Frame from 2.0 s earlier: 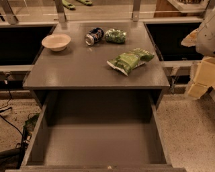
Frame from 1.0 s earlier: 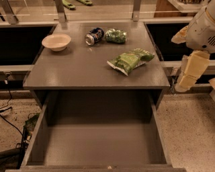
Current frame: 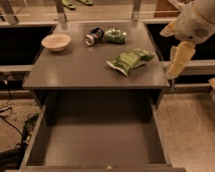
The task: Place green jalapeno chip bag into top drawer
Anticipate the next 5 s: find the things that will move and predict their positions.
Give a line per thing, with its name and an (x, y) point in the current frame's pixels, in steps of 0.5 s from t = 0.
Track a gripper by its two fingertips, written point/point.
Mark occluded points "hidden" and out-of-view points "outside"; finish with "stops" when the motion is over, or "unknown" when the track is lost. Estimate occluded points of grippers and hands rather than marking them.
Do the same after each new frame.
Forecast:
robot gripper: (161, 34)/(169, 78) (154, 30)/(162, 70) (148, 30)/(156, 67) (145, 33)/(152, 69) (140, 40)/(146, 72) (139, 40)/(146, 71) (135, 40)/(142, 68) (128, 41)/(135, 66) (128, 44)/(134, 69) (128, 48)/(134, 73) (127, 49)/(133, 72)

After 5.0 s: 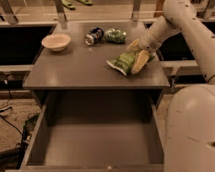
green jalapeno chip bag: (130, 61) (131, 61) (131, 60) (130, 59) (128, 55) (129, 54) (139, 61) (132, 61) (123, 71) (119, 83) (122, 91)
robot gripper: (127, 49)/(133, 72) (128, 52)/(133, 70) (128, 53)/(133, 68) (128, 52)/(132, 67) (126, 48)/(130, 63) (126, 46)/(132, 64) (135, 51)/(144, 70) (128, 51)/(138, 70) (119, 60)/(130, 80) (115, 71)/(127, 92) (117, 79)/(130, 101)

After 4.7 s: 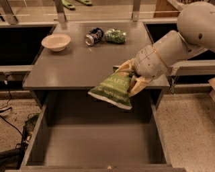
green jalapeno chip bag: (120, 86) (123, 93) (124, 99) (124, 113) (124, 119) (122, 119) (121, 119) (122, 120) (122, 123) (121, 127) (119, 130)
robot gripper: (115, 74)/(128, 96) (118, 82)/(131, 103) (119, 87)/(131, 109) (120, 102)/(132, 124) (120, 107)/(132, 130) (120, 108)/(130, 130) (120, 108)/(129, 128) (121, 109)/(128, 129) (121, 112)/(127, 132) (120, 116)/(125, 136) (119, 119)/(123, 139)

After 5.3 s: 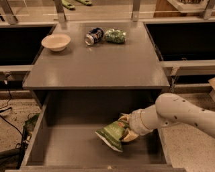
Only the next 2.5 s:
robot gripper: (118, 121)/(122, 140) (117, 122)/(121, 141) (116, 123)/(121, 142) (116, 123)/(121, 142) (117, 117)/(122, 148) (118, 111)/(124, 154)

